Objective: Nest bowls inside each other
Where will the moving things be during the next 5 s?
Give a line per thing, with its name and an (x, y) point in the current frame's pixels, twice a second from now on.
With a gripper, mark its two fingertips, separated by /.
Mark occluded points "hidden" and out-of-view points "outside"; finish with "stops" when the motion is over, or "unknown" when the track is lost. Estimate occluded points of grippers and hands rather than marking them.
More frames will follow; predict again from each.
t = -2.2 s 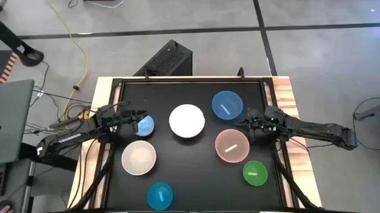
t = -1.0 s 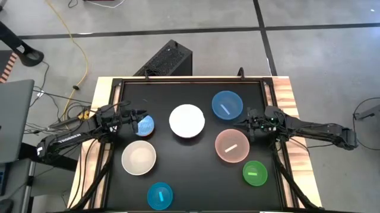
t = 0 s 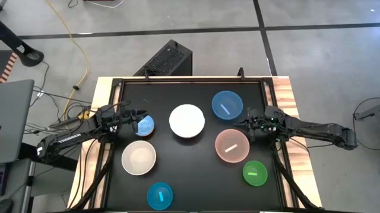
translucent pink bowl: (232, 146) (232, 146) (232, 146) (232, 146) (232, 146) (232, 146) (228, 145) (223, 145) (205, 133) (185, 118) (187, 118)
left gripper: (148, 114)/(147, 111) (148, 113)/(147, 109) (147, 107)/(146, 103) (147, 105)/(145, 102) (146, 103)/(144, 100) stops
right gripper: (234, 125)/(235, 124) (234, 123)/(235, 122) (234, 119)/(235, 117) (232, 124)/(234, 121) (234, 132)/(238, 128) (235, 140)/(243, 135) (234, 141)/(240, 137) (231, 140)/(235, 137) (213, 128)/(216, 126) (191, 114)/(194, 112) (192, 115)/(195, 112)

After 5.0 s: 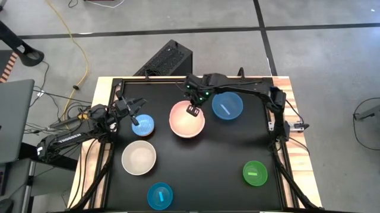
right gripper: (192, 115)/(195, 112) (192, 115)/(195, 113) (192, 115)/(195, 113) (192, 115)/(196, 112) (191, 114)/(196, 111) (191, 117)/(197, 112) (193, 113)/(199, 110) (195, 110)/(201, 107) (201, 106)/(207, 105) (223, 102)/(228, 99) (234, 100)/(239, 95)

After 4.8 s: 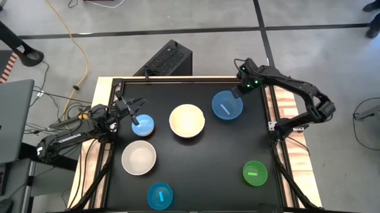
large translucent blue bowl: (227, 105) (227, 105) (226, 105) (213, 106) (194, 110) (185, 114) (186, 117) stops
right gripper: (235, 98)/(239, 94) (232, 102)/(239, 98) (231, 102)/(235, 99) (221, 104)/(224, 101) (204, 110)/(207, 107) (192, 114)/(195, 111) (192, 115)/(195, 112) (192, 117)/(195, 114) (193, 115)/(197, 113) (194, 113)/(199, 111) (194, 109)/(199, 108)

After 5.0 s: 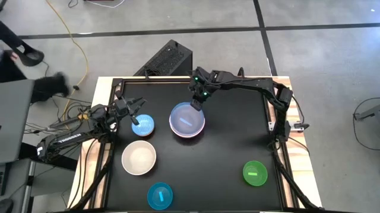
right gripper: (194, 109)/(199, 108) (189, 114)/(181, 108) (182, 119)/(178, 115) (181, 122)/(178, 120) (182, 124)/(179, 121) (183, 121)/(180, 118) (180, 138)/(175, 135) (168, 143)/(168, 142) (157, 148)/(161, 150) (147, 152)/(154, 155) (146, 152)/(149, 154)

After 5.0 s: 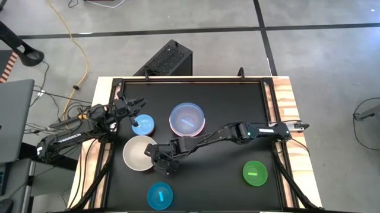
beige bowl: (140, 153) (160, 133) (185, 111) (185, 112) (186, 114) (187, 115) (185, 119) stops
right gripper: (146, 152)/(149, 154) (163, 130)/(166, 131) (189, 111)/(192, 113) (191, 113)/(194, 115) (193, 115)/(196, 117) (195, 117)/(198, 118) (193, 121)/(196, 122) (192, 117)/(201, 120) (190, 113)/(198, 116) (193, 119)/(202, 121) (198, 121)/(206, 122)

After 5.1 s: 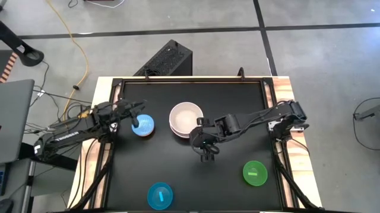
small light blue bowl: (143, 125) (143, 125) (143, 125) (143, 125) (143, 125) (143, 126) (144, 127) (160, 122) (183, 110) (187, 112) (193, 110)
left gripper: (145, 105)/(144, 102) (149, 106)/(147, 104) (141, 107)/(138, 104) (138, 104)/(136, 101) stops
right gripper: (199, 121)/(207, 122) (189, 111)/(198, 114) (161, 115)/(169, 118) (154, 118)/(162, 121) (148, 120)/(155, 123) (147, 121)/(151, 123) (146, 121)/(149, 123) (163, 114)/(166, 116) (186, 104)/(189, 106) (192, 108)/(195, 110) (199, 106)/(202, 108)

